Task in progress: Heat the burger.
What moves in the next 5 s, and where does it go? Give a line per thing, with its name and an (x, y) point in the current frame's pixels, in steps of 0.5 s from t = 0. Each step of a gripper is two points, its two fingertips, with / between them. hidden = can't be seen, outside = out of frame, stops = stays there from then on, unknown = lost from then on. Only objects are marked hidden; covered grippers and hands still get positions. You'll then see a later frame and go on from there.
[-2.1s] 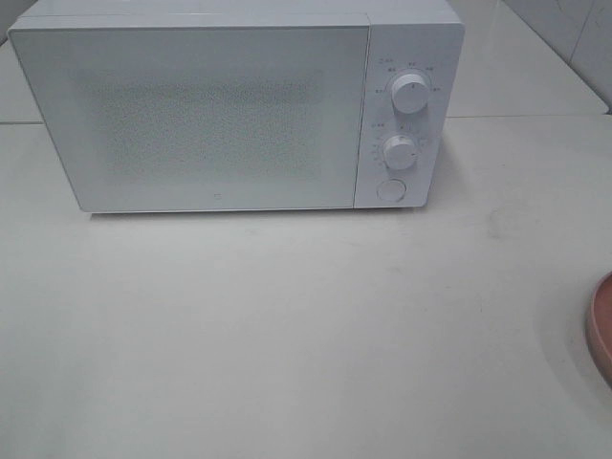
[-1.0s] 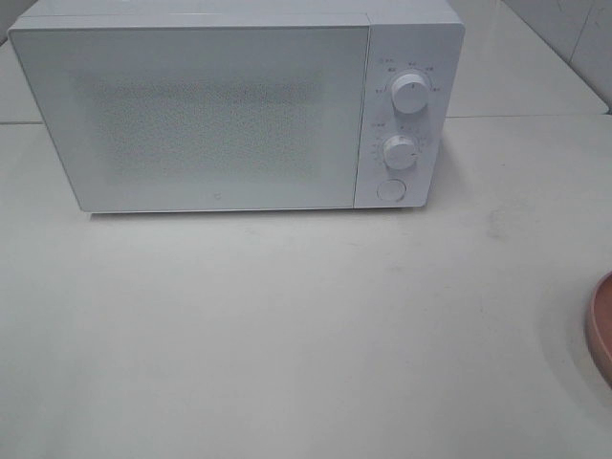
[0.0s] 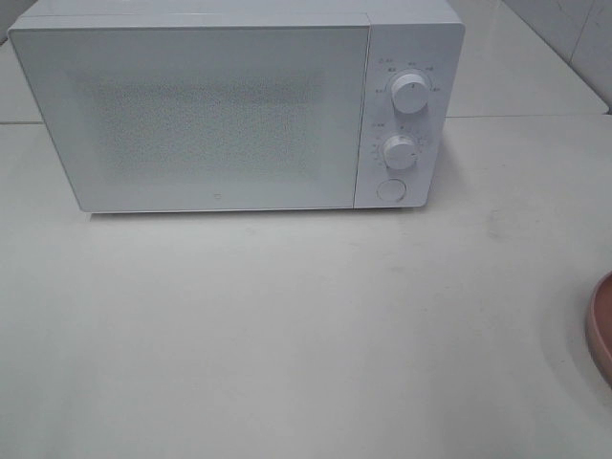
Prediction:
black robot gripper: outside (605, 131)/(610, 131) (567, 141)/(574, 141) (511, 172)/(518, 172) (454, 187)/(461, 187) (428, 190)/(435, 190) (402, 192)/(409, 192) (406, 195)/(412, 199) (415, 206)/(417, 212) (413, 202)/(414, 209) (402, 195)/(403, 202)

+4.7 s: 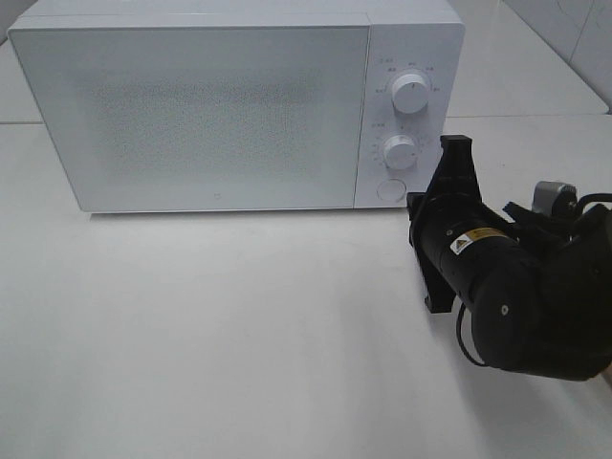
white microwave door: (203, 119) (203, 119) (203, 119) (203, 119) (198, 125) (174, 159) (150, 193) (124, 207) stops
black robot gripper: (411, 195)/(412, 202) (396, 196)/(397, 202) (389, 193)/(390, 199) (390, 188)/(391, 194) (387, 186)/(388, 191) (388, 186)/(389, 191) (389, 186)/(390, 191) (387, 182)/(388, 188) (377, 200)/(379, 207) (420, 236)/(424, 241) (463, 273)/(470, 275)

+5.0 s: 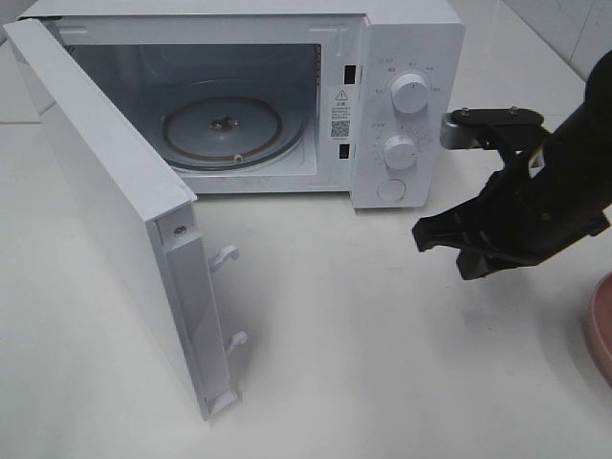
black robot gripper: (463, 273)/(470, 275) (565, 296)/(571, 299) (594, 344)/(610, 331) (580, 386)/(610, 357) (559, 404)/(610, 362) (566, 400)/(610, 361) (598, 391)/(610, 367) (609, 372)/(610, 357) (610, 351)/(610, 339) (610, 325)/(610, 314) (609, 288)/(610, 275)

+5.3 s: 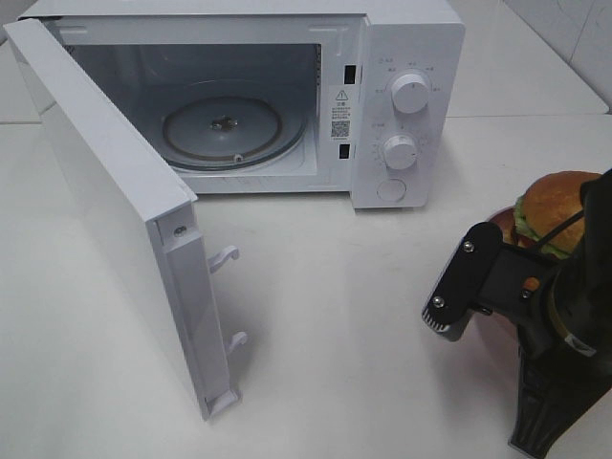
pink plate: (580, 268) (539, 252) (496, 249) (449, 253) (416, 252) (365, 224) (322, 204) (277, 185) (245, 160) (228, 141) (234, 128)
burger: (566, 232) (518, 211) (464, 208) (407, 218) (378, 217) (332, 191) (293, 175) (252, 160) (212, 140) (197, 112) (204, 99)
black robot gripper: (608, 265)/(610, 251) (586, 228)/(588, 214) (543, 221)/(542, 207) (490, 227)/(485, 212) (460, 219)/(456, 205) (411, 187)/(406, 174) (364, 167)/(359, 155) (314, 148)/(309, 137) (275, 127)/(271, 116) (255, 105)/(251, 95) (256, 96)/(253, 86)

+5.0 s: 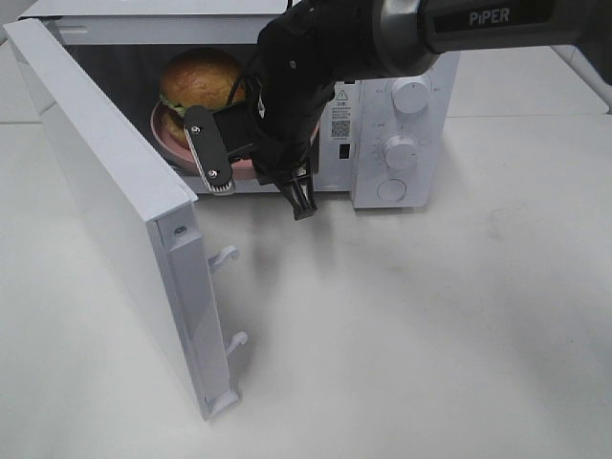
pink plate: (234, 128) (232, 120) (229, 120) (227, 121) stops
black robot gripper: (256, 96)/(253, 86) (253, 89)/(251, 79) (251, 106)/(249, 77) (248, 124)/(247, 75) (246, 142)/(245, 73) (261, 186)/(265, 65) (279, 200)/(300, 60) (311, 218)/(348, 66) (368, 229)/(406, 72) (465, 243)/(516, 80) outside

